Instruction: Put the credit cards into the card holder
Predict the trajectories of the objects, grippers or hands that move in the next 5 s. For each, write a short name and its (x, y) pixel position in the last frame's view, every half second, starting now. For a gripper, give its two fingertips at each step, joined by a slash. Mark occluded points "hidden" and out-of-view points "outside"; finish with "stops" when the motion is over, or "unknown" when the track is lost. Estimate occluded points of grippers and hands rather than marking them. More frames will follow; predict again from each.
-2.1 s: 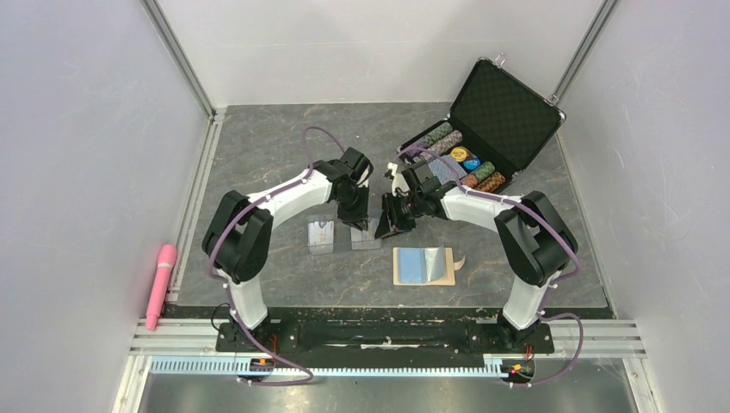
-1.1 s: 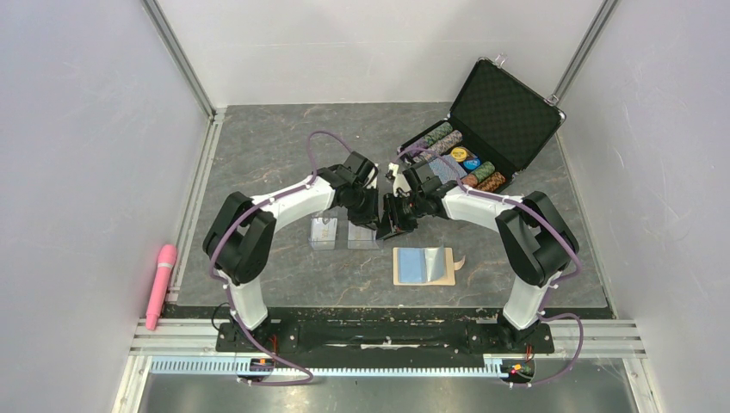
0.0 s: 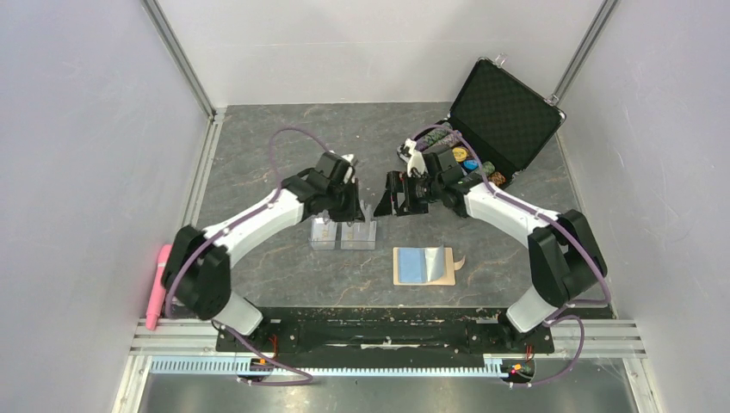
white credit card: (366, 213) (373, 205) (370, 201) (372, 197) (374, 197) (374, 197) (374, 196) (374, 194) (376, 191) stops
robot's left gripper: (363, 219)/(363, 219) (371, 209)/(371, 209) (363, 207)/(372, 202) (368, 195)/(370, 193) (368, 196)/(370, 193) (366, 196)/(367, 195) stops
robot's right gripper: (376, 214)/(396, 213) (371, 205)/(380, 207) (373, 200)/(373, 200) (378, 197)/(378, 197) (380, 196)/(380, 196) (380, 196)/(380, 196) (380, 195)/(380, 195) (380, 192)/(380, 192) (381, 192)/(381, 192) (384, 186)/(384, 186) (384, 186)/(384, 186)

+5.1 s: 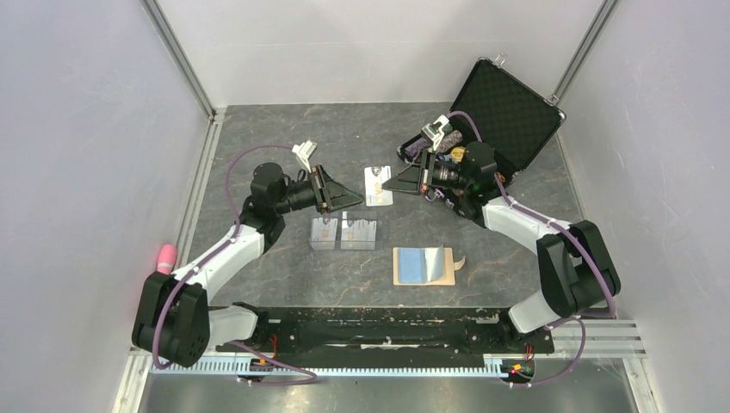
white credit card: (379, 186) (380, 185) (383, 180) (386, 175) (388, 173) (387, 177) (387, 181) stops
robot's left gripper: (362, 199)/(363, 197) (365, 196)/(366, 195) (369, 194)/(370, 193) (378, 192)/(379, 191) (379, 191)/(379, 189) (378, 197)/(378, 195) (378, 203)/(379, 201) (381, 204)/(382, 203) (383, 208)/(385, 207) (383, 208)/(386, 207) (381, 214)/(385, 212)

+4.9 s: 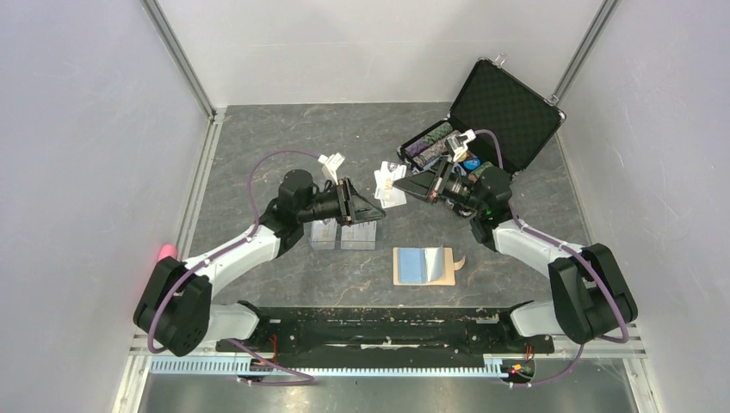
white credit card: (390, 183) (389, 183) (390, 180) (390, 184) (382, 195) (374, 207) (368, 218) (367, 222) (378, 212) (391, 223) (404, 237)
white credit card: (390, 187) (389, 188) (390, 186) (390, 188) (383, 200) (375, 211) (368, 222) (361, 230) stops
robot's left gripper: (381, 214)/(385, 213) (385, 204)/(387, 204) (379, 209)/(381, 209) (382, 208)/(384, 208) (388, 208)/(388, 208) (380, 218)/(380, 218) (363, 242)/(363, 242) (359, 246)/(359, 246) (353, 248)/(353, 248) (356, 239)/(356, 239) (351, 242)/(355, 240)
robot's right gripper: (394, 184)/(394, 184) (394, 183)/(394, 183) (394, 181)/(394, 181) (394, 184)/(394, 184) (395, 187)/(395, 187) (386, 198)/(386, 198) (373, 212)/(374, 216) (370, 213)/(370, 213) (386, 199)/(386, 199) (399, 215)/(399, 215) (409, 231)/(409, 231)

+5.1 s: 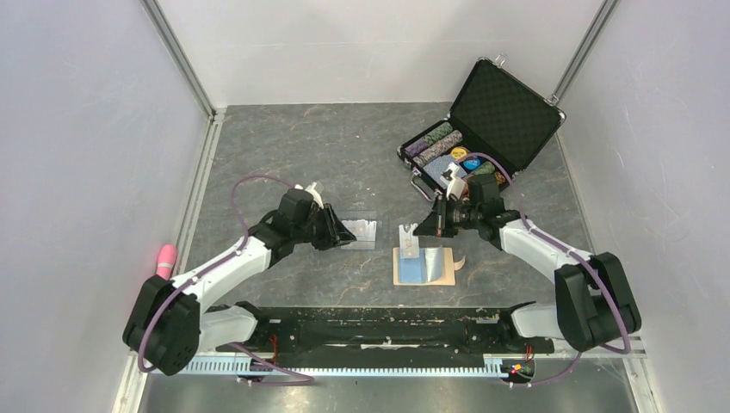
white credit card: (408, 241) (417, 250) (426, 259) (432, 266) (431, 265) (428, 264) (427, 262) (425, 264) (422, 266) stops
robot's left gripper: (350, 240)/(355, 238) (381, 252)/(383, 252) (392, 273)/(392, 273) (390, 278)/(390, 278) (391, 278)/(391, 278) (392, 278)/(392, 278) (392, 278)/(392, 278) (392, 278)/(392, 278) (393, 278)/(393, 278) (394, 278)/(394, 278) (398, 270)/(401, 271)
robot's right gripper: (414, 232)/(414, 232) (436, 243)/(436, 243) (438, 255)/(438, 255) (436, 258)/(436, 258) (435, 256)/(435, 256) (432, 254)/(432, 254) (429, 254)/(429, 254) (430, 252)/(430, 252) (426, 258)/(426, 258) (418, 260)/(418, 261) (417, 256)/(425, 259)

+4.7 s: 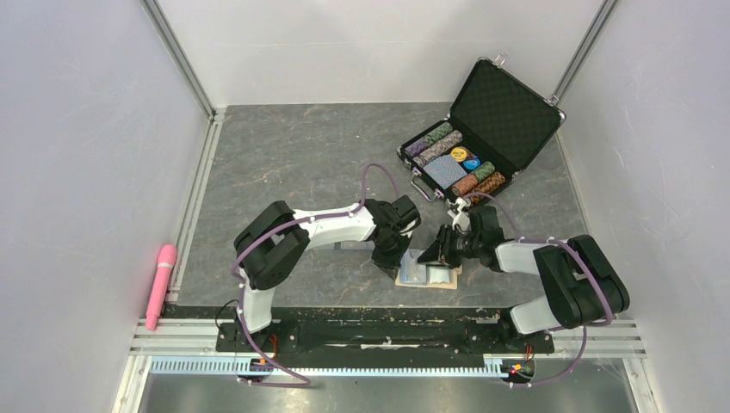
white credit card: (415, 267) (419, 267) (423, 268) (423, 267) (423, 267) (424, 264) (426, 257) (437, 260) stops
robot's left gripper: (395, 277)/(395, 277) (406, 258)/(410, 259) (409, 259)/(417, 260) (413, 262)/(420, 261) (411, 265)/(420, 265) (413, 263)/(421, 262) (424, 256)/(424, 256) (432, 254)/(439, 253) (442, 264)/(451, 264) (400, 224)/(408, 221) (350, 221)/(362, 217)
robot's right gripper: (417, 261)/(420, 262) (416, 257)/(427, 261) (419, 253)/(433, 255) (432, 261)/(432, 261) (430, 262)/(430, 262) (430, 262)/(430, 262) (428, 257)/(430, 257) (438, 236)/(443, 237) (442, 228)/(449, 229) (421, 231)/(429, 231) (382, 221)/(391, 220)

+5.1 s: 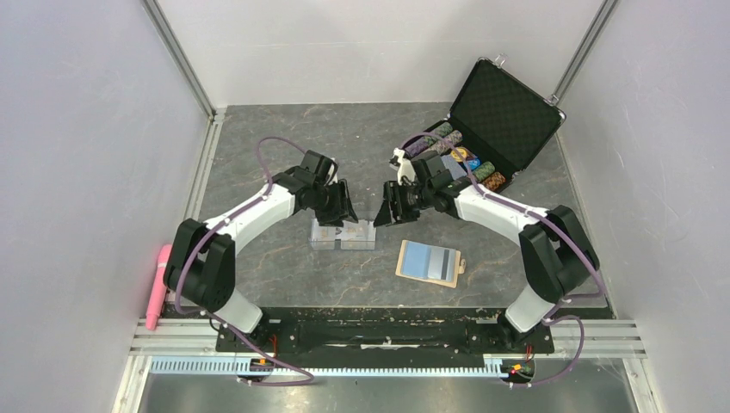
robot's left gripper: (344, 224)/(357, 220) (339, 233)/(352, 231) (335, 232)/(347, 230) (334, 232)/(348, 230) (334, 230)/(351, 227) (333, 227)/(350, 224) (330, 222)/(346, 219) (336, 225)/(350, 223) (341, 222)/(353, 220) (358, 220)/(364, 219) (359, 221)/(359, 221)
robot's right gripper: (375, 224)/(385, 223) (364, 228)/(372, 228) (357, 226)/(357, 226) (361, 227)/(362, 227) (366, 227)/(366, 226) (367, 226)/(367, 226) (368, 228)/(368, 228) (368, 229)/(368, 229) (369, 230)/(369, 230) (373, 233)/(373, 233) (375, 232)/(378, 231)

